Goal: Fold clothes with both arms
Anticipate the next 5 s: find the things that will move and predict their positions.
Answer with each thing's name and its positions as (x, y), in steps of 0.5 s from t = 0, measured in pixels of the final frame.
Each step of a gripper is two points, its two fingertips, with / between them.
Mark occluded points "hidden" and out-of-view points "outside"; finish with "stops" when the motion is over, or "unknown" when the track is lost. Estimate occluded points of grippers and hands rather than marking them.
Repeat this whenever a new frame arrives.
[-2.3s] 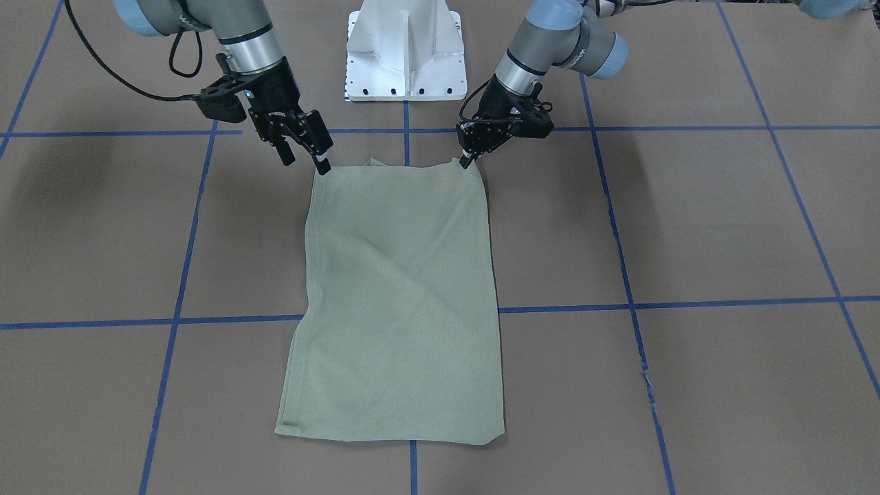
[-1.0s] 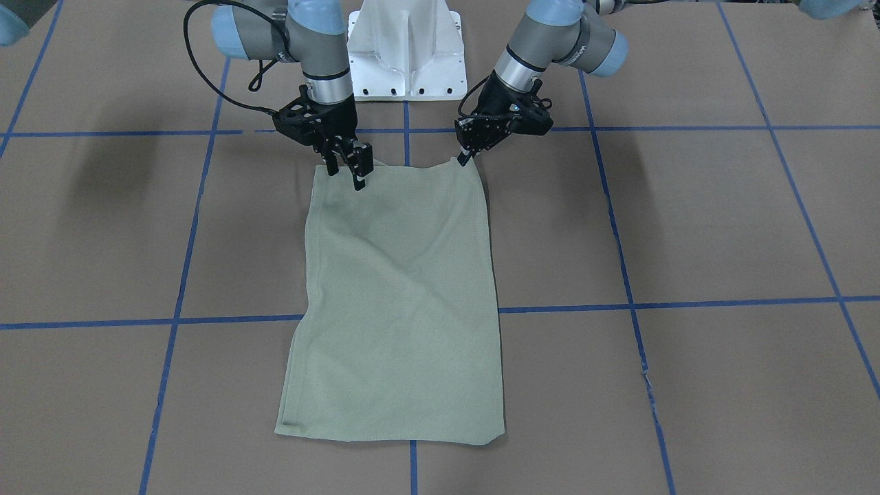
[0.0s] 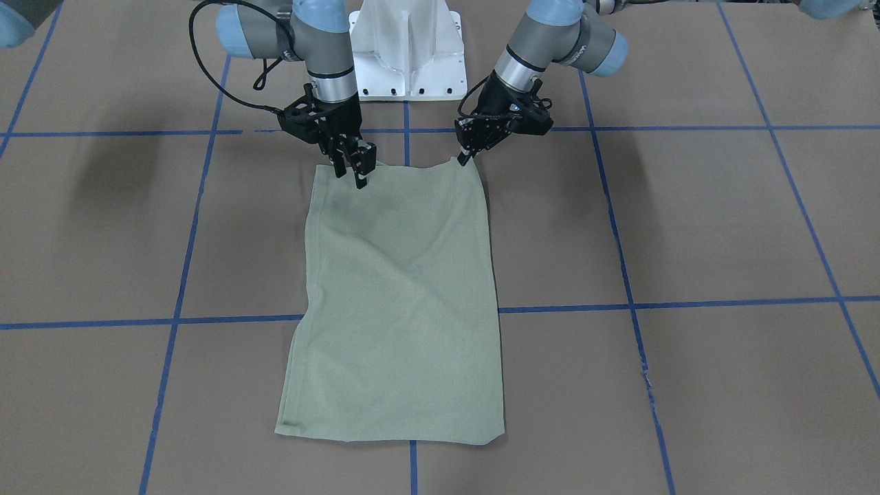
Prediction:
sage green garment: (396, 305) (396, 305) (398, 269) (400, 229) (402, 197) (402, 220) (403, 238) (404, 248) (404, 256) stops
robot's left gripper: (462, 165)/(461, 165) (461, 164)/(460, 164) (459, 163)/(458, 163) (455, 128)/(453, 128) (466, 54)/(464, 54) (467, 105)/(465, 105) (487, 171)/(486, 171) (487, 227)/(486, 227) (492, 264)/(491, 265) (495, 283)/(494, 283) (492, 287)/(490, 287)
robot's right gripper: (362, 188)/(343, 177) (362, 187)/(348, 179) (363, 181)/(362, 181) (359, 149)/(358, 148) (338, 86)/(337, 86) (346, 122)/(345, 122) (347, 187)/(346, 187) (354, 225)/(353, 224) (356, 258)/(355, 257) (360, 279)/(358, 279) (360, 285)/(354, 281)

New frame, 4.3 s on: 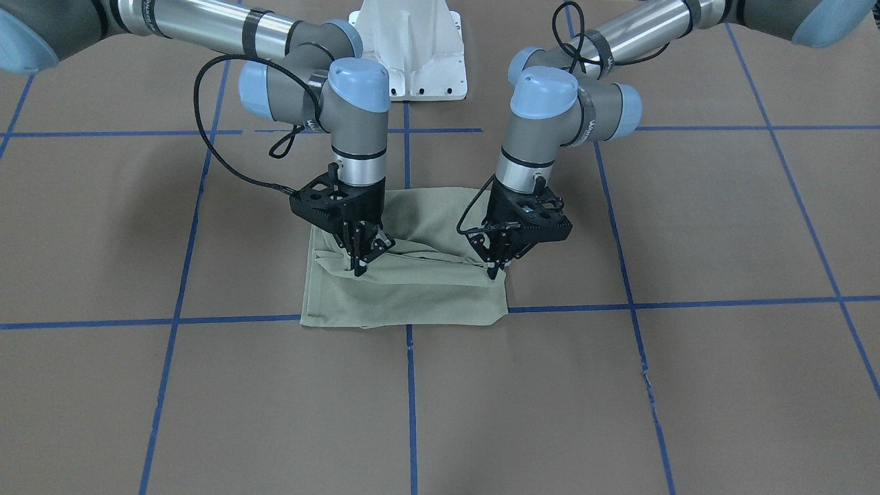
robot's left gripper: (495, 277)/(493, 277) (493, 286)/(491, 286) (506, 289)/(485, 289) (552, 295)/(499, 288) (555, 296)/(502, 288) (555, 294)/(501, 286) stops
robot's right gripper: (359, 274)/(358, 273) (359, 282)/(358, 281) (369, 285)/(347, 276) (398, 253)/(351, 241) (397, 248)/(350, 238) (364, 306)/(317, 291) (292, 380)/(239, 359) (346, 368)/(292, 353) (395, 325)/(352, 307) (386, 314)/(359, 302) (371, 315)/(363, 312)

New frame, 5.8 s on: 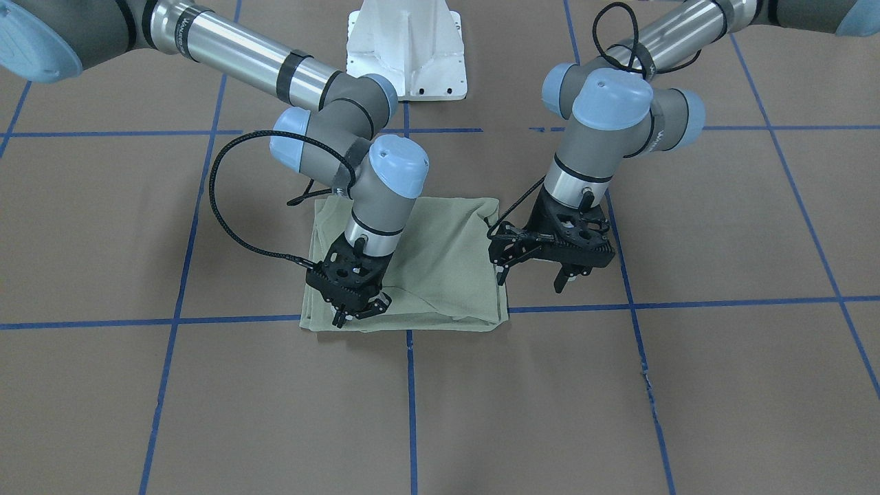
sage green garment: (404, 264) (404, 264) (404, 264) (404, 264) (404, 264) (404, 264) (415, 271) stops
robot's left gripper: (555, 290)/(502, 283) (552, 289)/(500, 282) (535, 291)/(487, 291) (510, 302)/(471, 308) (497, 303)/(469, 308) (490, 300)/(471, 303) (497, 312)/(496, 312) (509, 317)/(503, 317) (555, 311)/(511, 307) (622, 315)/(563, 303) (839, 308)/(763, 284)
robot's right gripper: (340, 324)/(338, 324) (359, 329)/(326, 317) (336, 320)/(276, 315) (320, 316)/(259, 313) (318, 316)/(257, 313) (317, 316)/(256, 313) (317, 316)/(257, 312) (314, 315)/(253, 312) (303, 316)/(242, 316) (228, 325)/(161, 331) (34, 296)/outside

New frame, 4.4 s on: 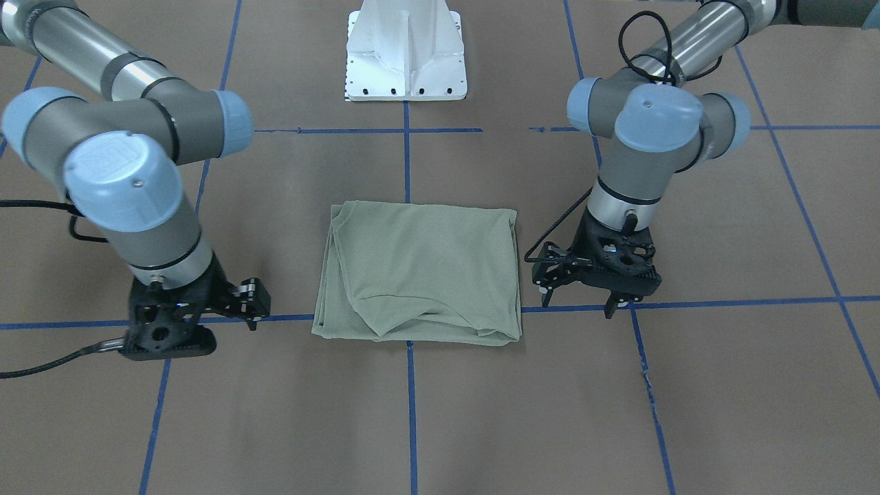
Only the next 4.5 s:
robot's left gripper: (604, 314)/(547, 304) (791, 311)/(719, 288) outside outside outside outside outside outside outside outside
robot's right gripper: (252, 324)/(187, 329) (68, 303)/outside outside outside outside outside stops

